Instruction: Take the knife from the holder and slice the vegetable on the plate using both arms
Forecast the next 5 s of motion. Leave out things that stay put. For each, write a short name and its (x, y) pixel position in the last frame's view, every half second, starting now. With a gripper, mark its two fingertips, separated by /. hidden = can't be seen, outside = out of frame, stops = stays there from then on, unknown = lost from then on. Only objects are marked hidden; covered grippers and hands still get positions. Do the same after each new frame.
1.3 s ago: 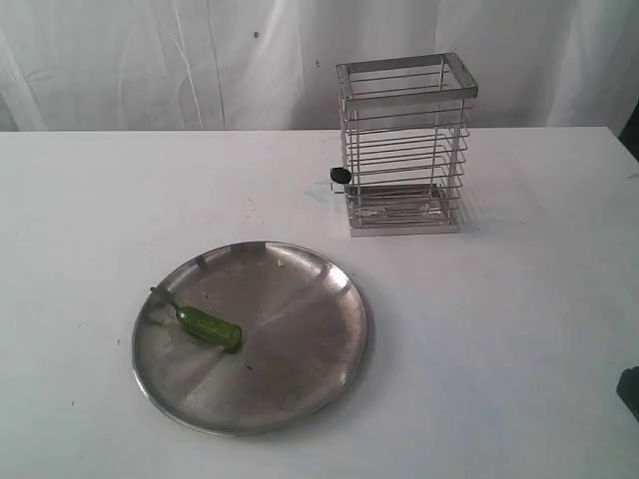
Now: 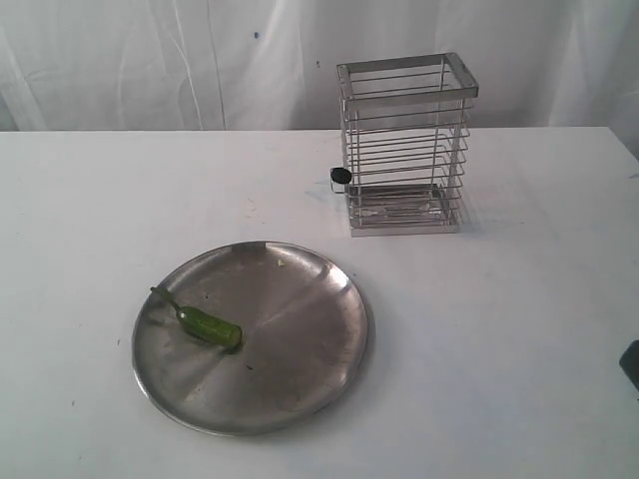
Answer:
black knife: (384, 187) (384, 187) (384, 187) (384, 187) (384, 187) (383, 185) (381, 184) (379, 183) (374, 155) (373, 122) (377, 217)
robot's right gripper: (626, 358)/(626, 358) outside (405, 234)/(420, 210) (346, 215)/(359, 175) (330, 202)/(340, 164) (339, 206)/(344, 177) (339, 196)/(342, 174) (358, 177)/(365, 160) (363, 150)/(374, 134) (382, 100)/(399, 86) (390, 213)/(411, 203)

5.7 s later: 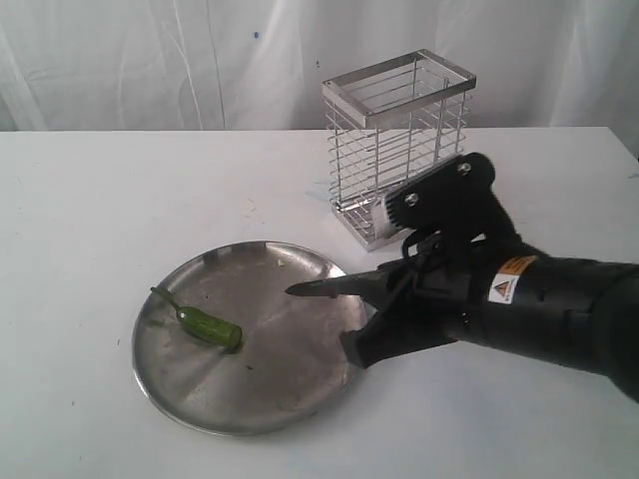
black knife: (361, 284) (318, 316) (296, 330) (305, 290) (321, 299) (333, 309) (332, 316) (334, 327) (334, 331) (329, 302) (327, 286)
robot's left gripper: outside outside outside outside outside outside outside outside outside (126, 216)/(174, 228) (238, 209)/(248, 222)
robot's right gripper: (363, 290)/(381, 279) (345, 349)/(361, 337) (346, 395)/(361, 382) (345, 354)/(363, 344) (374, 379)/(393, 370) (374, 382)/(393, 374) (374, 391)/(393, 382) (376, 396)/(395, 387) (381, 404)/(400, 393) (375, 379)/(394, 369) (372, 365)/(391, 356)

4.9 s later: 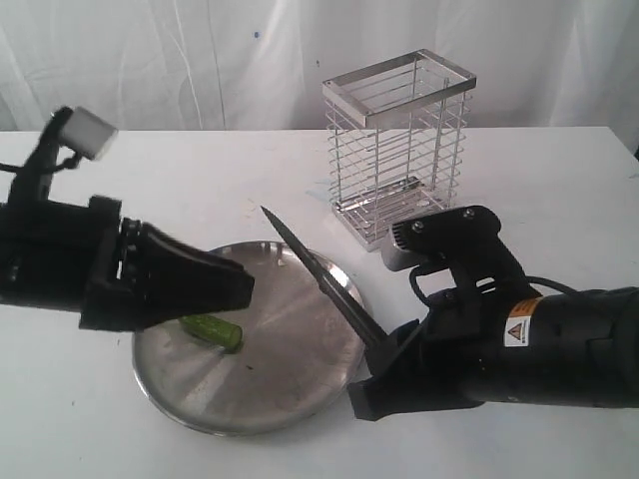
black knife: (326, 282) (329, 299) (332, 315) (332, 315) (331, 313) (330, 303) (324, 327) (318, 350) (312, 360) (305, 362) (300, 359)
green cucumber: (205, 324) (205, 324) (205, 324) (205, 324) (205, 324) (209, 325) (214, 339) (220, 353) stops
robot's left gripper: (230, 298)/(242, 314) outside (136, 214)/(143, 276) (197, 266)/(186, 322) (210, 301)/(191, 353) (201, 314)/(204, 341) (207, 346)/(231, 362) (172, 334)/(209, 361) (157, 290)/(196, 318) (162, 282)/(203, 309) (163, 283)/(203, 309)
robot's right gripper: (371, 362)/(390, 353) (375, 378)/(394, 368) (379, 392)/(397, 381) (381, 400)/(400, 389) (378, 391)/(397, 381) (376, 381)/(395, 372) (368, 386)/(387, 375) (377, 421)/(395, 408) (358, 428)/(376, 416) (354, 428)/(372, 416) (345, 422)/(363, 412)

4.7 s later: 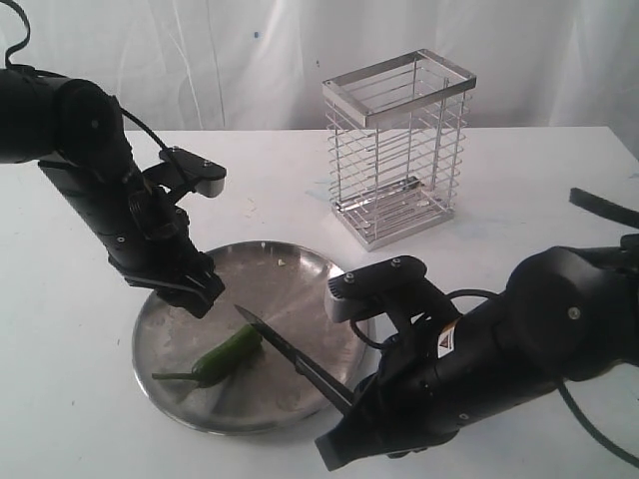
black knife: (303, 363) (298, 357) (293, 351) (288, 348) (280, 339) (276, 337) (275, 344) (273, 350) (273, 350) (274, 353) (276, 362)
robot's left gripper: (162, 282)/(203, 309) (163, 283)/(203, 309) (163, 282)/(203, 309) (164, 283)/(205, 309) (166, 283)/(207, 309) (165, 284)/(207, 309) (165, 286)/(206, 311) (176, 284)/(219, 306) (204, 273)/(246, 292) (224, 287)/(261, 308) (231, 321)/(265, 344)
robot's right gripper: (351, 432)/(369, 421) (340, 414)/(358, 404) (339, 414)/(357, 404) (331, 409)/(349, 399) (327, 408)/(344, 398) (304, 413)/(323, 403) (304, 419)/(323, 411) (307, 425)/(327, 418) (308, 425)/(327, 418) (308, 425)/(327, 418) (310, 435)/(330, 428)

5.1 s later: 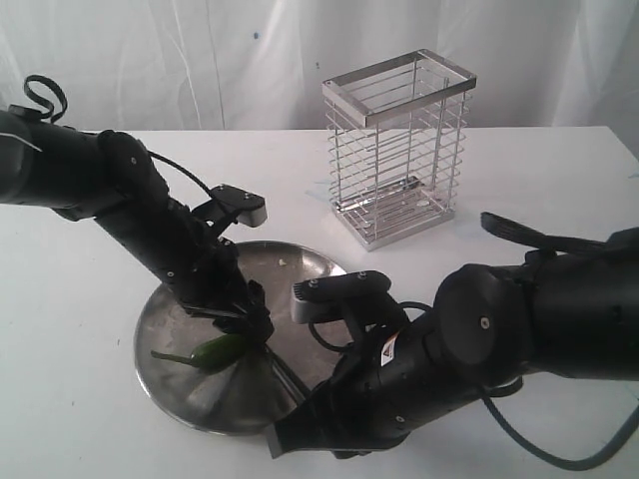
black knife: (277, 363) (277, 367) (282, 370) (285, 372) (281, 366) (286, 373) (291, 381) (300, 377) (315, 361) (311, 337) (322, 383)
green cucumber: (222, 349) (222, 348) (227, 349) (231, 349) (234, 342) (232, 343) (231, 343) (227, 334) (212, 329) (205, 324) (203, 324)
robot's left gripper: (230, 318)/(264, 342) (227, 299)/(261, 325) (235, 311)/(268, 338) (232, 318)/(262, 351) (197, 345)/(224, 381) (200, 350)/(223, 375) (202, 354)/(225, 371) (208, 346)/(232, 361) (196, 343)/(219, 358) (182, 332)/(205, 347) (181, 332)/(204, 347)
robot's right gripper: (311, 436)/(330, 428) (313, 443)/(332, 436) (313, 443)/(332, 436) (316, 451)/(335, 443) (316, 449)/(335, 441) (319, 460)/(338, 451) outside/(362, 476) (350, 467)/(367, 454) (378, 458)/(394, 442) (383, 416)/(400, 401) outside/(410, 476)

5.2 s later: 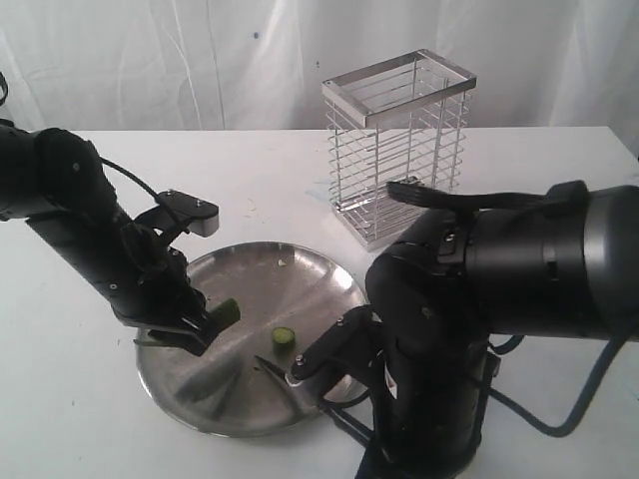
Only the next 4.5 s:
black knife: (327, 409) (364, 355) (329, 351) (314, 355) (303, 346) (299, 352) (297, 358) stops
green cucumber: (203, 324) (195, 358) (235, 350) stops
cucumber slice: (283, 337) (316, 308) hidden hidden hidden hidden hidden hidden hidden hidden
robot's left gripper: (180, 333)/(204, 349) (169, 367)/(193, 382) (219, 367)/(246, 373) (212, 326)/(260, 337) (188, 280)/(236, 289) (181, 281)/(230, 289) (182, 283)/(230, 291) (187, 282)/(235, 288) (196, 282)/(244, 290) (207, 291)/(250, 311)
robot's right gripper: outside (440, 441)/(455, 425) (393, 450)/(411, 436) (390, 451)/(408, 437) (371, 446)/(388, 431) (365, 452)/(382, 438) (359, 456)/(376, 442) (356, 454)/(373, 440) (354, 457)/(371, 443) (354, 458)/(371, 445)

